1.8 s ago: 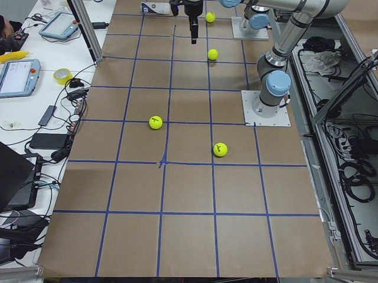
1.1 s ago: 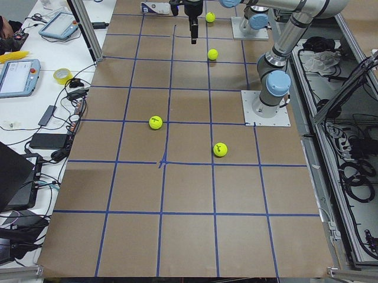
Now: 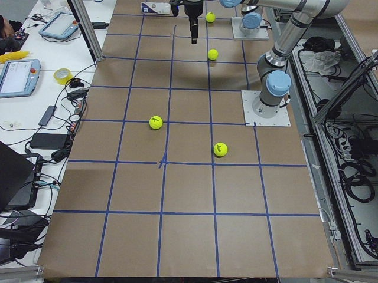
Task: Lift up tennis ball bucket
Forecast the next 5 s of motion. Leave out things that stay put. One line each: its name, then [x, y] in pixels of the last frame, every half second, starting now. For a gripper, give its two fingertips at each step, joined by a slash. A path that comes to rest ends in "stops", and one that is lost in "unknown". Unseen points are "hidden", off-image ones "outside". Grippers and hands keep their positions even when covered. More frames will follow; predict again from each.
clear tennis ball can with white label: [156, 8] [156, 8] [156, 8] [156, 8] [156, 8] [156, 8] [155, 7] [153, 5] [152, 7] [156, 20] [162, 37]
robot's right gripper: outside outside [147, 6]/outside [147, 8]/[148, 2] [146, 11]/[148, 5] [146, 13]/[147, 7] [145, 13]/[146, 8] [143, 9]/[143, 5] [141, 13]/[140, 8] [145, 33]/[142, 28] [152, 47]/[149, 41]

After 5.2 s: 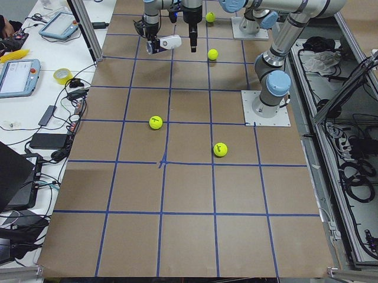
clear tennis ball can with white label: [164, 44] [164, 50] [165, 56] [165, 62] stops
robot's left gripper: [194, 53]/[193, 41] [192, 64]/[190, 52] [192, 66]/[190, 53] [191, 67]/[189, 55] [190, 68]/[188, 55] [190, 68]/[188, 55] [187, 64]/[185, 49] [175, 62]/[174, 46] [167, 65]/[167, 49] [163, 66]/[164, 50] [163, 68]/[165, 53]
robot's right gripper: [156, 53]/[151, 47] [163, 61]/[155, 57] [167, 67]/[156, 65] [170, 68]/[160, 66] [174, 67]/[162, 66] [175, 66]/[162, 64] [175, 51]/[161, 48] [177, 24]/[163, 19] [178, 1]/outside outside outside

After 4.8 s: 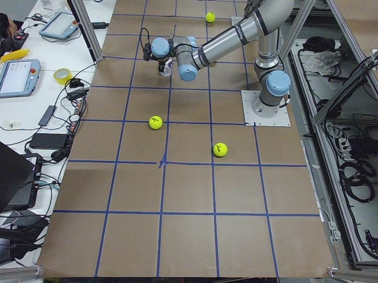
clear tennis ball can with white label: [166, 64] [166, 63] [166, 62] [164, 59] [157, 54] [149, 52] [147, 53] [150, 57] [153, 61] stops
robot's left gripper: [163, 67]/[165, 52] [164, 71]/[166, 56] [167, 70]/[167, 56] [165, 64]/[165, 58] [155, 52]/[154, 51] [145, 40]/[145, 39] [147, 45]/[147, 44] [153, 49]/[153, 49] [155, 51]/[155, 50] [154, 52]/[157, 48] [154, 47]/[159, 39]

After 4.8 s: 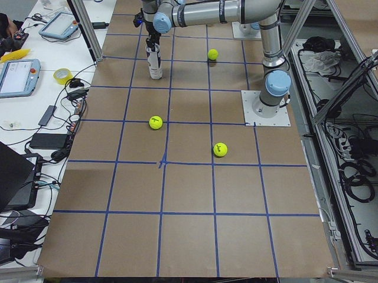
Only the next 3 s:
robot's left gripper: [154, 50]/[158, 44] [156, 39]/[162, 29] [160, 37]/[165, 25] [172, 47]/[174, 35] [176, 47]/[178, 35] stops

